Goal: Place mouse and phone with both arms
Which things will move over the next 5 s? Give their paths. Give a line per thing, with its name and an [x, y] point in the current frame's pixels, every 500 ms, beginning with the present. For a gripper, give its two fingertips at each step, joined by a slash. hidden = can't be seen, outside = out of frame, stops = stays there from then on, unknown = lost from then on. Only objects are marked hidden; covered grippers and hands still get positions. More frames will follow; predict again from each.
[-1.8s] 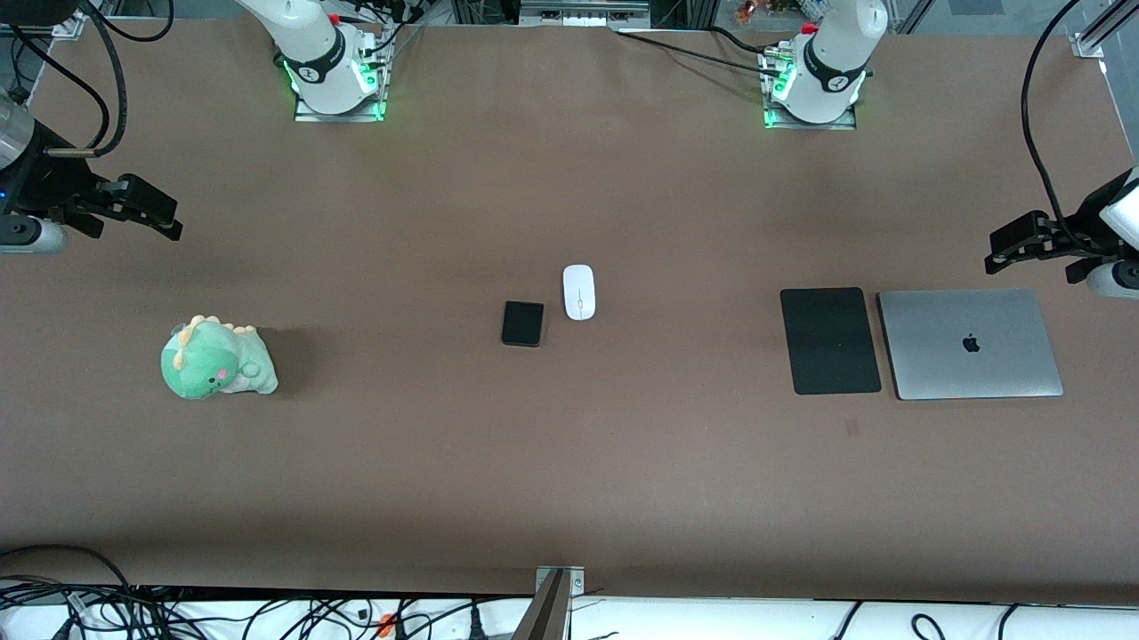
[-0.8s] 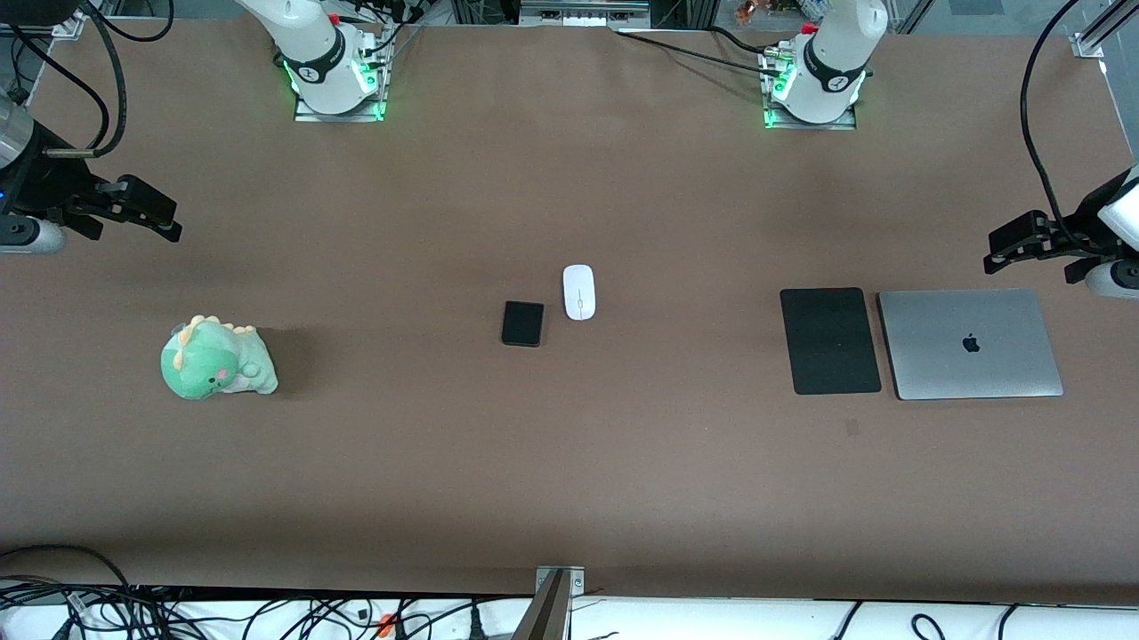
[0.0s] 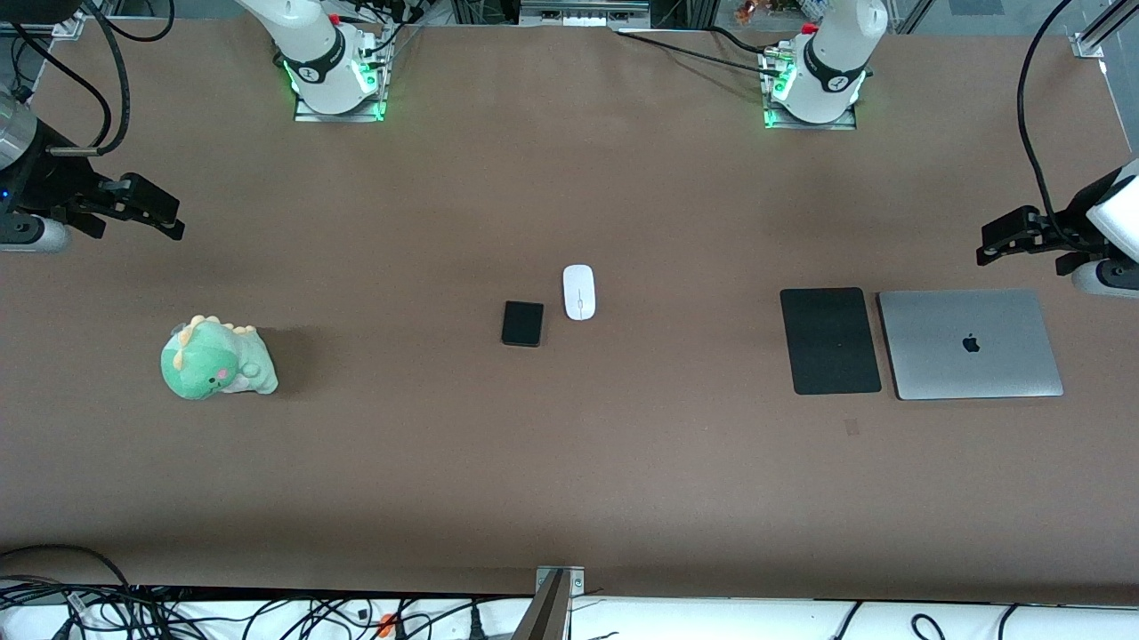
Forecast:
robot's left gripper: [982, 258]/[1055, 266] [962, 255]/[1032, 264] [891, 250]/[951, 262] [790, 278]/[845, 284] [672, 291]/[723, 291] [590, 285]/[637, 284] [564, 290]/[610, 290] [555, 284]/[600, 287] [556, 295]/[596, 296] [564, 304]/[592, 304] [632, 322]/[663, 319]
robot's right gripper: [106, 231]/[178, 233] [106, 231]/[178, 232] [112, 227]/[184, 228] [116, 226]/[189, 226] [116, 225]/[189, 226] [115, 227]/[187, 228] [105, 234]/[177, 236] [150, 249]/[219, 248] [171, 265]/[238, 263] [181, 269]/[247, 267] [252, 290]/[312, 291]

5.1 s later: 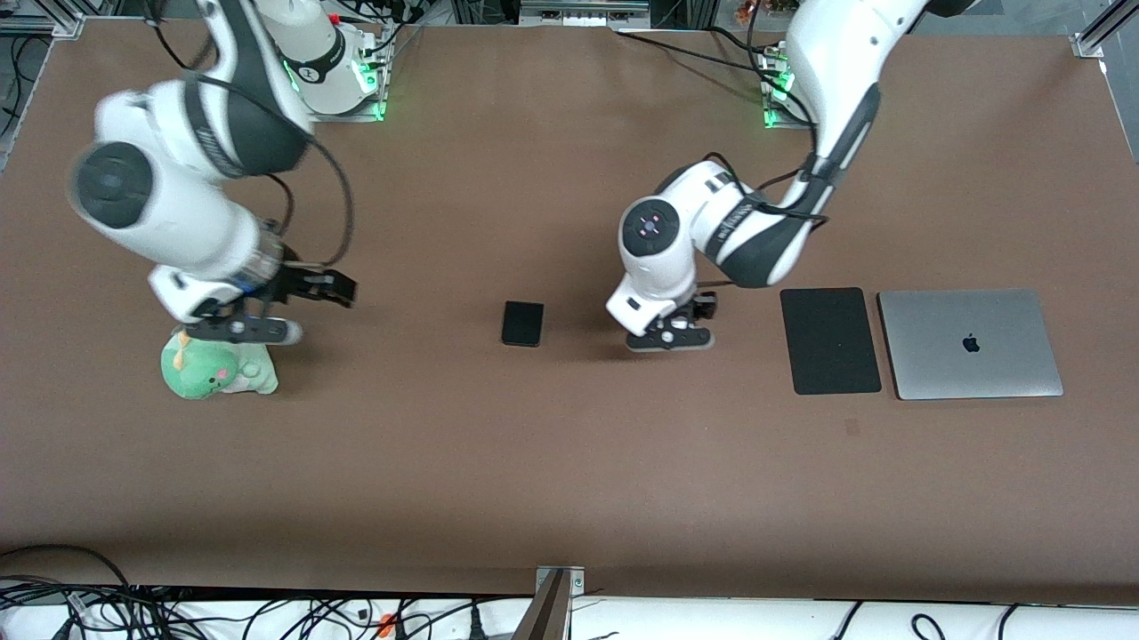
small black phone: [521, 324] [521, 324] [521, 324] [521, 324] [521, 324] [521, 324] [519, 324] [490, 332] [397, 357] [333, 361] [335, 361]
robot's left gripper: [659, 322]/[691, 320] [812, 348]/[848, 352] [836, 349]/[868, 353] [819, 347]/[848, 350] [815, 344]/[858, 349] [832, 341]/[882, 346] [866, 322]/[927, 331] [891, 276]/[961, 291] [981, 264]/[1055, 282] [951, 259]/[1025, 270] [955, 271]/[1029, 279]
robot's right gripper: [288, 298]/[346, 301] [415, 323]/[464, 331] [487, 313]/[533, 319] [493, 318]/[537, 324] [499, 320]/[542, 324] [505, 318]/[547, 322] [508, 319]/[544, 322] [479, 327]/[517, 329] [371, 353]/[411, 349] [307, 356]/[346, 351] [313, 358]/[351, 353]

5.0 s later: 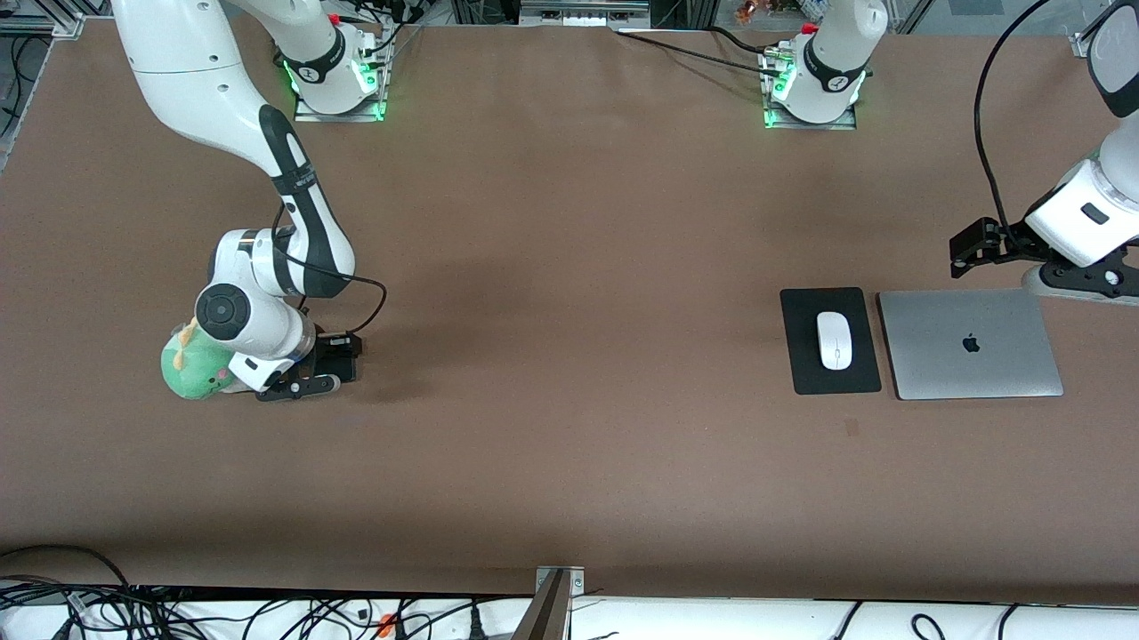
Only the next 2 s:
robot's right gripper: [313, 358]/[351, 353] [299, 351]/[347, 348] [240, 270]/[296, 270] [195, 213]/[257, 212] [174, 219]/[238, 219]

